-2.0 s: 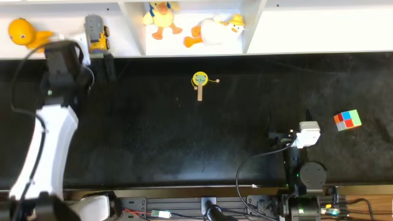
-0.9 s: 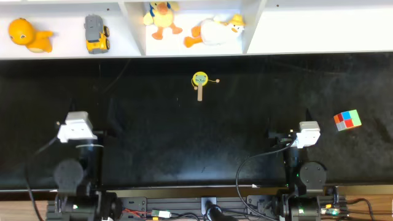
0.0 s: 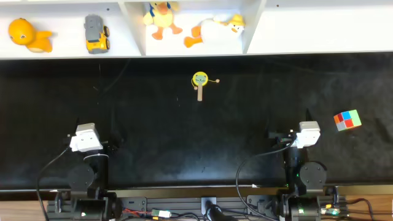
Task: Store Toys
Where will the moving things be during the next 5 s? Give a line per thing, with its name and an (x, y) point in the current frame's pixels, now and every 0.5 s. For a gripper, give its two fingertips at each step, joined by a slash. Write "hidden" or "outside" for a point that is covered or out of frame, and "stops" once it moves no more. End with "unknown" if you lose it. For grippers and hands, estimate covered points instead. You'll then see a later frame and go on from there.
robot's right gripper: (270, 110)/(305, 109) (270, 110)/(305, 109) (270, 110)/(305, 109) (273, 109)/(308, 110) (268, 104)/(304, 106) (243, 104)/(279, 105) (226, 108)/(259, 114) (209, 111)/(239, 118) (199, 95)/(229, 102) (191, 101)/(220, 102) (189, 103)/(217, 102)

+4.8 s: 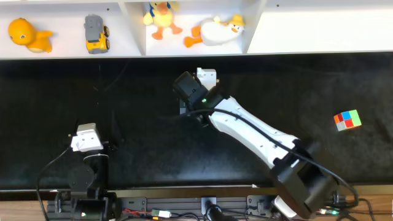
robot's right gripper: (190, 104)/(219, 103) (188, 101)/(216, 100) (191, 94)/(219, 93) (189, 96)/(216, 94) (189, 98)/(213, 96) (194, 97)/(205, 96) (198, 97)/(201, 96) (200, 101)/(203, 101) (224, 104)/(227, 104) (259, 115)/(262, 116) (280, 106)/(284, 107)

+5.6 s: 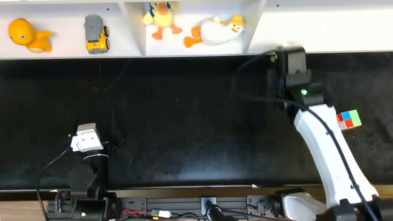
yellow rattle drum with wooden handle: (283, 63) (282, 39) (285, 27) (279, 19) (274, 18) (270, 17) (270, 18) (270, 19) stops
robot's right gripper: (283, 75)/(287, 75) (282, 54)/(286, 53) (286, 44)/(289, 43) (277, 35)/(280, 34) (268, 30)/(272, 30) (267, 34)/(271, 34) (267, 36)/(270, 36) (266, 37)/(270, 37) (259, 37)/(275, 37) (260, 47)/(280, 46) (261, 67)/(286, 66)

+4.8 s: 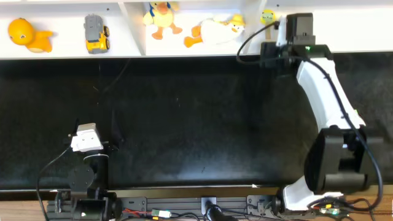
robot's right gripper: (262, 55)/(284, 55) (263, 79)/(294, 79) (273, 113)/(306, 116) (300, 126)/(333, 139) (304, 116)/(336, 130) (308, 120)/(342, 128) (329, 141)/(363, 146) (337, 153)/(371, 155) (364, 150)/outside (363, 148)/outside (348, 133)/(379, 127)

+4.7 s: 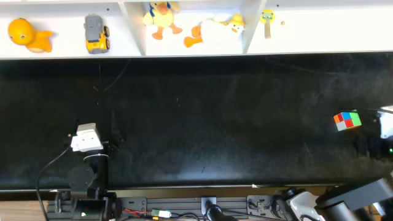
multicoloured puzzle cube: (348, 120) (348, 120) (348, 120) (348, 120) (348, 120) (348, 120) (348, 120) (347, 120) (351, 112) (360, 91) (362, 67)
robot's right gripper: (355, 142)/(387, 137) (349, 126)/(381, 121) (343, 125)/(374, 122) (337, 123)/(366, 119) (335, 123)/(364, 120) (333, 123)/(362, 119) (337, 123)/(358, 121) (341, 123)/(355, 122) (345, 120)/(360, 119) (345, 93)/(362, 90) (351, 71)/(369, 68)

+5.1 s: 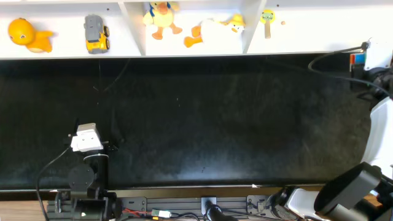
multicoloured puzzle cube: (362, 63) (358, 47) (349, 37) (343, 38) (341, 35) (337, 31) stops
robot's right gripper: (354, 67)/(372, 65) (349, 50)/(367, 47) (340, 41)/(357, 39) (334, 41)/(351, 39) (333, 37)/(350, 36) (329, 33)/(345, 31) (327, 34)/(343, 32) (328, 34)/(344, 33) (321, 35)/(353, 33) (320, 41)/(353, 39) (305, 63)/(338, 59)

